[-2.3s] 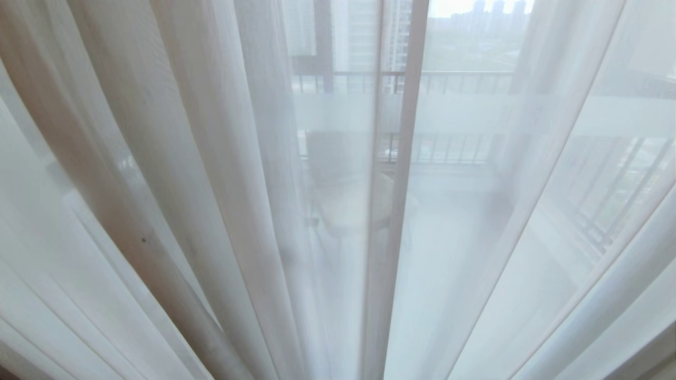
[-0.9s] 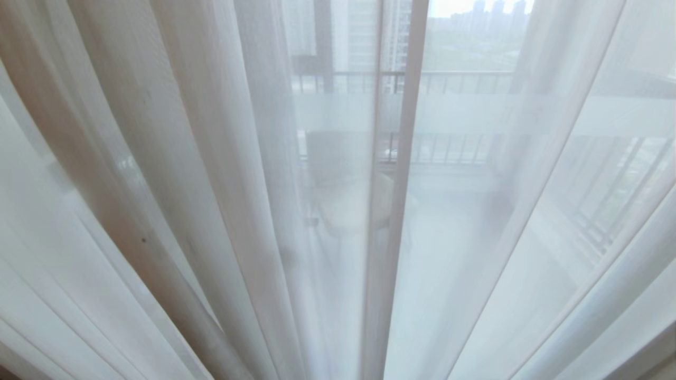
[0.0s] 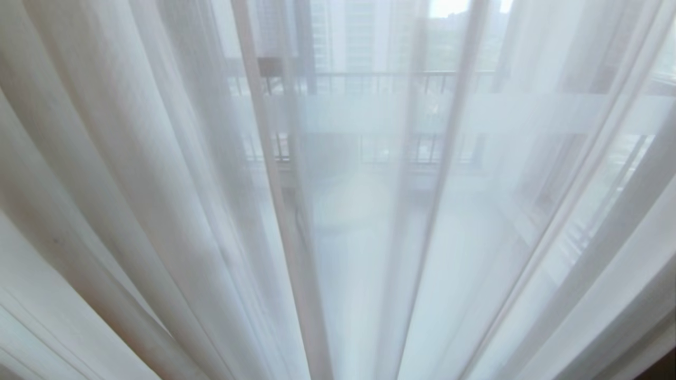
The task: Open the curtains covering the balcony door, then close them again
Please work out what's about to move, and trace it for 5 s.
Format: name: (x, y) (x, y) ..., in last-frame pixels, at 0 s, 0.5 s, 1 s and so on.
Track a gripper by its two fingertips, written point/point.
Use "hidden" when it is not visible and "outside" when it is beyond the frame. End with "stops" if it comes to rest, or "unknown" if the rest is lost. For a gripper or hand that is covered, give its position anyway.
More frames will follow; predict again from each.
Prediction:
heavy brown-grey curtain: (664, 369) (650, 354) (636, 338) (622, 297) (615, 279) (613, 273) stops

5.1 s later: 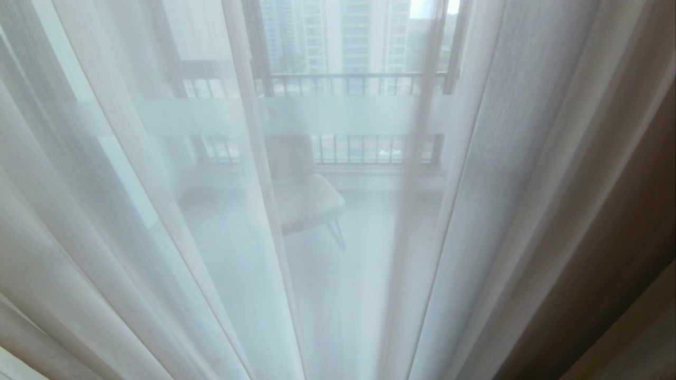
heavy brown-grey curtain: (613, 272) (613, 272) (613, 272) (613, 272) (613, 272) (613, 273) (614, 277) (617, 283) (619, 288) (606, 253) (576, 215)

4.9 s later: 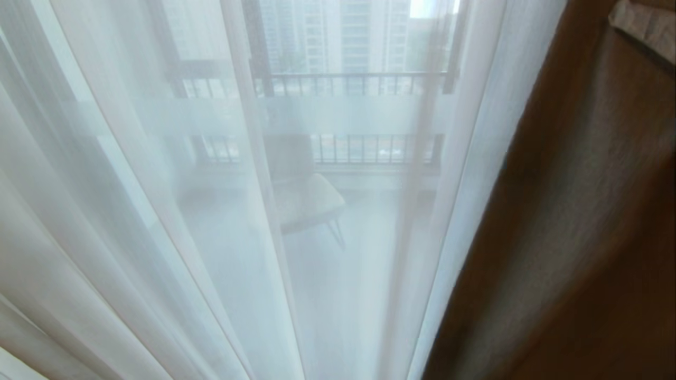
heavy brown-grey curtain: (580, 216) (549, 205) (537, 200) (523, 197) (508, 195) (493, 193) (479, 191) (464, 189) (435, 185) (414, 182) (406, 180)
right gripper: (610, 18)/(620, 5) (519, 2)/(530, 0) (472, 0)/(482, 0) (423, 4)/(433, 1) (371, 10)/(381, 3) (319, 16)/(328, 6) (275, 12)/(284, 4) (235, 4)/(245, 1) (161, 0)/(171, 0) (119, 72)/(130, 63) (121, 103)/(132, 94)

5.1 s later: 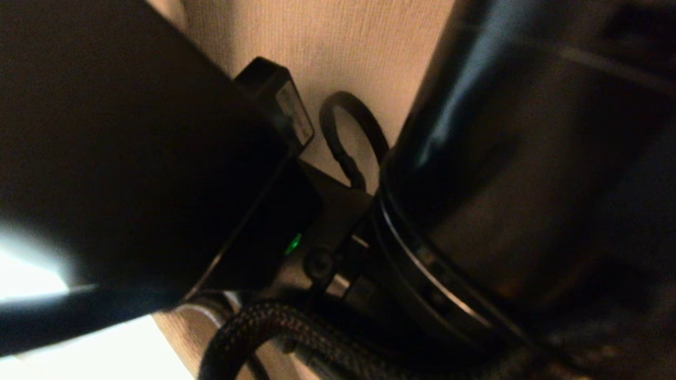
heavy brown-grey curtain: (404, 179) (429, 184) (457, 185) (480, 185) (499, 187) (491, 184) (457, 180) (400, 173) (364, 183) (340, 190) (340, 189)
right gripper: (121, 111)/(132, 102) (151, 57)/(164, 49) (202, 34)/(247, 9) (246, 31)/(321, 2) (318, 41)/(396, 8) (388, 44)/(467, 15) (467, 45)/(534, 23) (552, 78)/(578, 62) (611, 133)/(630, 120) (651, 169)/(665, 158) outside

